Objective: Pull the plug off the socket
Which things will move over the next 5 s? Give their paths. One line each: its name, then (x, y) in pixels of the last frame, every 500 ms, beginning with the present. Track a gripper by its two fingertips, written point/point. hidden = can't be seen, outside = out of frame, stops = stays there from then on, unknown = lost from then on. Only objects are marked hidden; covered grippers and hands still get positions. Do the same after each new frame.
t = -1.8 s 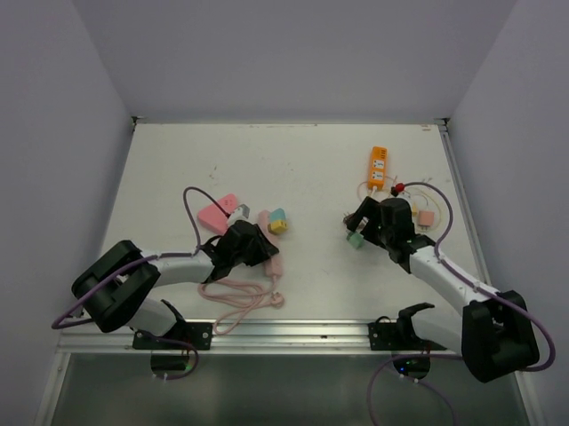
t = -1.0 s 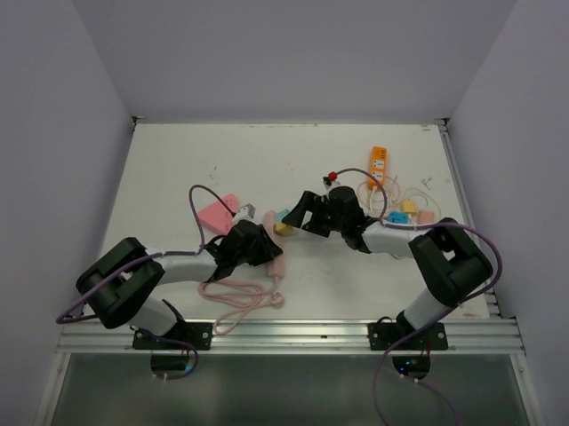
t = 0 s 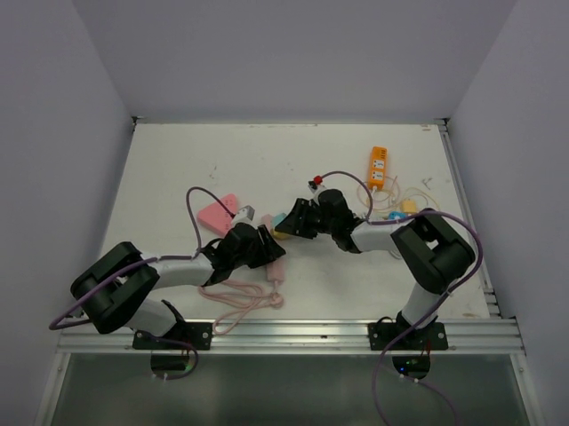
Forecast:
yellow plug: (281, 233) (280, 233) (283, 234) (289, 238) (298, 235) (309, 228) (331, 228) (341, 237) (341, 247) stops
teal plug: (280, 221) (280, 221) (283, 223) (290, 225) (293, 224) (284, 221) (281, 221) (281, 221) (282, 221) stops
green plug: hidden hidden hidden hidden hidden (356, 240) (360, 244) (368, 251) (375, 256) stops
robot's right gripper: (277, 229)/(285, 231) (276, 230)/(284, 232) (279, 232)/(288, 234) (289, 233)/(296, 235) (292, 233)/(301, 235) (301, 224)/(310, 226) (334, 219)/(343, 224) (337, 223)/(355, 231) (322, 209)/(340, 215) (282, 210)/(298, 215) (281, 221)/(287, 223)

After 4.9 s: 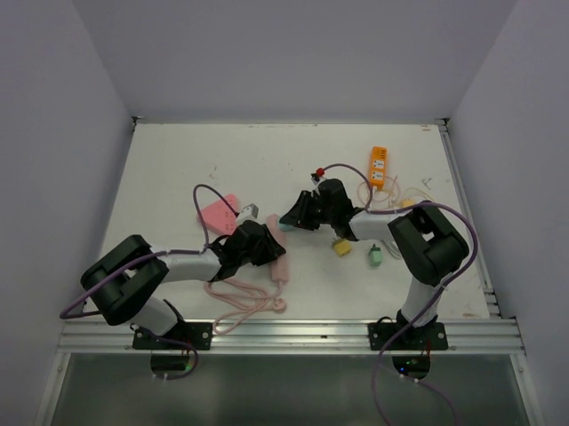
long pink power strip: (276, 248) (276, 250) (277, 252) (280, 252) (283, 253) (284, 249) (282, 247) (280, 240) (268, 212) (258, 196) (255, 204)
teal plug: (286, 223) (286, 224) (287, 225) (290, 227) (295, 229) (302, 217) (326, 217) (338, 225) stops
robot's left gripper: (277, 253)/(284, 251) (275, 253)/(290, 248) (275, 247)/(282, 244) (277, 247)/(284, 244) (282, 249)/(288, 246) (281, 245)/(287, 241) (278, 243)/(284, 240) (278, 241)/(285, 238) (267, 208)/(274, 206) (248, 188)/(259, 184) (235, 198)/(258, 193)
robot's right gripper: (282, 221)/(287, 222) (280, 223)/(286, 224) (280, 226)/(286, 227) (284, 225)/(290, 226) (290, 227)/(296, 228) (301, 215)/(307, 216) (331, 213)/(337, 216) (333, 218)/(346, 225) (337, 212)/(357, 218) (343, 219)/(365, 224) (346, 221)/(369, 225)

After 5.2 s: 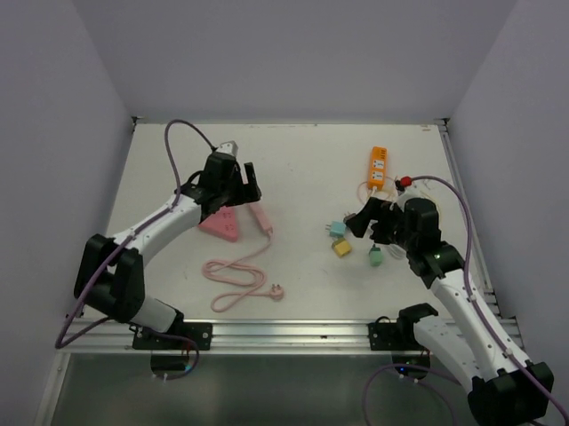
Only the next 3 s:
long pink power strip: (255, 208) (255, 205) (255, 199) (255, 194) stops
pink triangular socket: (220, 218) (220, 215) (220, 208) (219, 201) stops
robot's left gripper: (235, 198)/(260, 194) (245, 274)/(266, 274) (247, 282)/(267, 279) (233, 243)/(252, 240) (226, 228)/(252, 222) (180, 195)/(214, 188) (129, 219)/(164, 208)
robot's right gripper: (348, 221)/(371, 225) (352, 225)/(377, 229) (354, 225)/(379, 229) (361, 222)/(388, 225) (404, 201)/(440, 205) (442, 214)/(484, 223) (462, 242)/(504, 252)

